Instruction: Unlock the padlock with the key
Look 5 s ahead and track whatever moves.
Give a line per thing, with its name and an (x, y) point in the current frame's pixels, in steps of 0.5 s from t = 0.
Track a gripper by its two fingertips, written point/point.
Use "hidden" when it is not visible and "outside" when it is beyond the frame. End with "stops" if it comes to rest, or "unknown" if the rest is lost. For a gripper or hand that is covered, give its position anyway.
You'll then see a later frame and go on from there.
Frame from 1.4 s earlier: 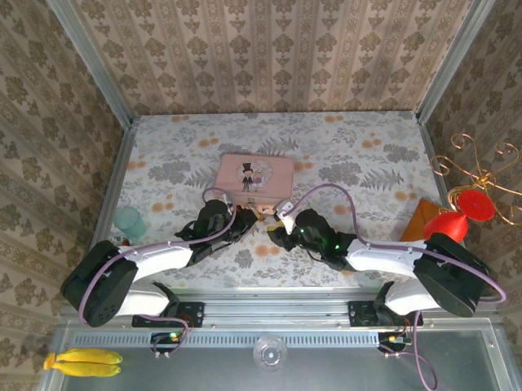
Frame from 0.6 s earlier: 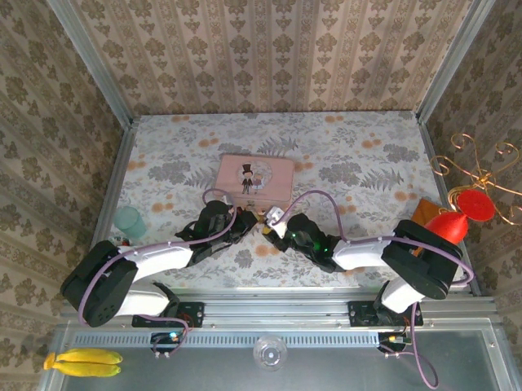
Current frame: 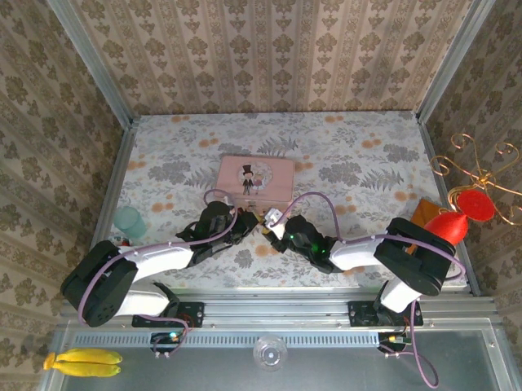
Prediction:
robot's right gripper: (265, 228)/(270, 222) (266, 226)/(268, 222) (264, 226)/(267, 224) (261, 227)/(264, 226) (266, 234)/(267, 233) (268, 233)/(273, 231) (273, 235)/(280, 231) (265, 238)/(270, 234) (264, 234)/(265, 234) (263, 233)/(264, 232) (264, 239)/(268, 235)

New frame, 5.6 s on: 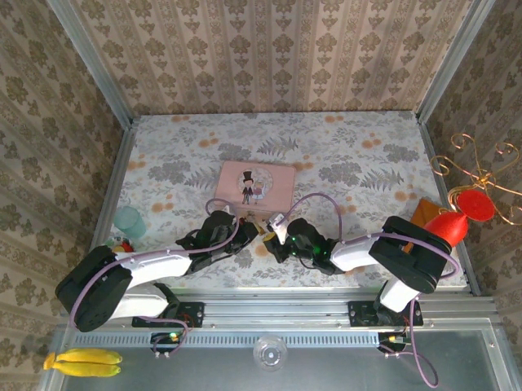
robot's left gripper: (258, 229)/(259, 229) (258, 230)/(258, 230) (257, 230)/(257, 229) (253, 232)/(258, 228) (243, 232)/(252, 224) (205, 222)/(218, 213) (189, 225)/(204, 215) (189, 224)/(204, 215) (191, 228)/(205, 218) (196, 208)/(212, 199) (214, 192)/(231, 186)
robot's right gripper: (265, 239)/(266, 238) (264, 240)/(264, 240) (263, 240)/(264, 240) (265, 241)/(266, 240) (268, 242)/(269, 241) (267, 240)/(279, 236) (259, 225)/(271, 222) (257, 232)/(268, 229) (257, 232)/(261, 231) (260, 231)/(262, 231) (266, 229)/(268, 228)

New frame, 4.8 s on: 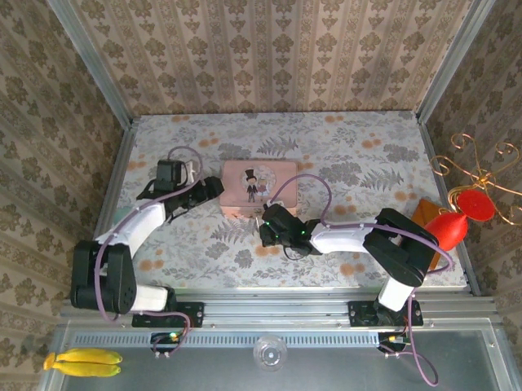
pink tin box: (259, 189) (263, 186) (267, 182) (268, 180) (269, 179) (269, 179) (269, 178) (268, 178) (269, 177) (270, 176) (274, 176)
brass padlock: (260, 228) (266, 225) (275, 220) (283, 214) (286, 209) (288, 206) (290, 202) (292, 199) (293, 196) (295, 195) (301, 194)
robot's left gripper: (205, 195)/(222, 187) (220, 196)/(238, 192) (230, 197)/(247, 195) (241, 202)/(257, 201) (245, 204)/(262, 203) (247, 206)/(264, 205) (249, 207)/(265, 205) (250, 207)/(266, 206) (252, 208)/(268, 207) (252, 208)/(268, 207) (249, 214)/(266, 213)
robot's right gripper: (264, 230)/(266, 229) (272, 226)/(274, 226) (281, 220)/(283, 220) (286, 214)/(288, 214) (289, 209)/(290, 210) (290, 207)/(291, 208) (290, 203)/(291, 204) (291, 198)/(293, 200) (295, 196)/(296, 197) (296, 197)/(298, 198) (302, 194)/(304, 195)

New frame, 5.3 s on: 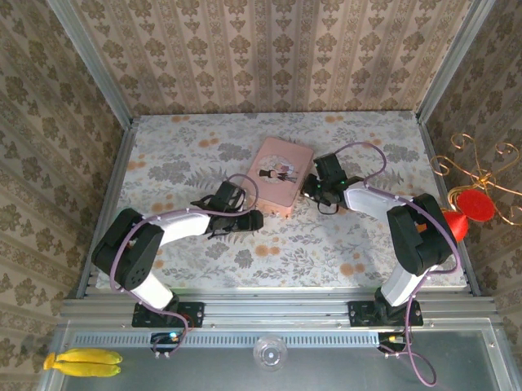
pink tin box: (277, 177) (281, 178) (287, 178) (290, 178) (293, 178) (295, 179) (297, 179) (288, 179) (262, 184) stops
brass padlock: (307, 191) (311, 190) (315, 189) (318, 188) (321, 188) (323, 189) (325, 190) (315, 190) (291, 194) (292, 196) (293, 199)
robot's left gripper: (244, 224)/(260, 222) (240, 218)/(257, 217) (233, 194)/(256, 193) (234, 191)/(257, 191) (236, 190)/(259, 190) (237, 190)/(259, 190) (237, 192)/(258, 192) (229, 198)/(250, 197) (213, 187)/(236, 185) (219, 192)/(241, 191) (219, 192)/(241, 191)
robot's right gripper: (305, 190)/(307, 191) (309, 189)/(311, 190) (315, 188)/(317, 189) (318, 188)/(320, 189) (321, 188)/(322, 189) (321, 189)/(324, 190) (327, 191)/(330, 193) (323, 194)/(326, 195) (291, 194)/(294, 194) (293, 203)/(297, 204) (293, 203)/(299, 204)

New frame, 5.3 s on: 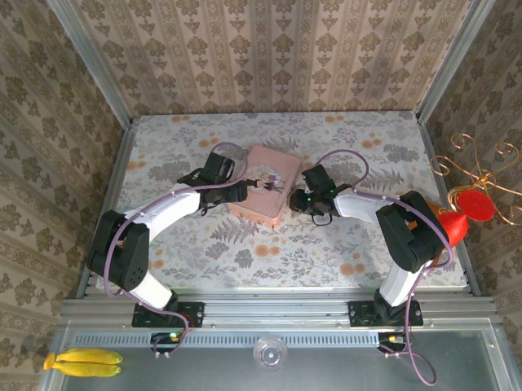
brass padlock: (294, 200) (294, 202) (296, 203) (295, 200) (300, 198) (306, 197) (302, 225) (302, 233) (303, 237) stops
robot's left gripper: (220, 192)/(241, 191) (220, 192)/(241, 191) (220, 192)/(242, 191) (221, 192)/(242, 191) (222, 191)/(243, 191) (222, 192)/(244, 191) (210, 205)/(233, 208) (196, 210)/(220, 213) (174, 184)/(206, 183) (162, 184)/(193, 186) (150, 185)/(181, 185)
robot's right gripper: (293, 205)/(300, 206) (293, 213)/(299, 214) (296, 213)/(298, 214) (294, 208)/(296, 209) (296, 195)/(298, 196) (305, 199)/(307, 200) (301, 233)/(303, 233) (298, 243)/(308, 242) (295, 213)/(323, 206) (316, 187)/(347, 177) (332, 190)/(363, 183)

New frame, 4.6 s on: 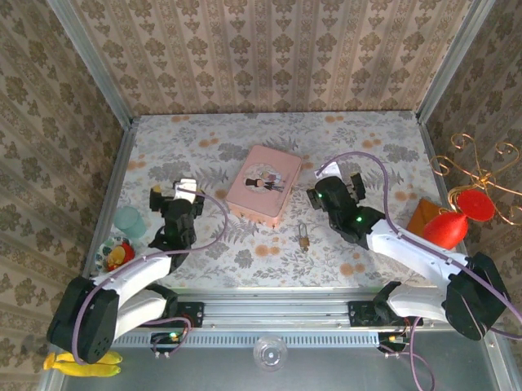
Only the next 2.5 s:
robot's left gripper: (160, 187)/(191, 188) (152, 187)/(182, 187) stops
robot's right gripper: (319, 186)/(350, 177) (334, 191)/(365, 184) (337, 189)/(367, 185) (339, 183)/(369, 178) (347, 183)/(376, 181) (346, 184)/(374, 182)

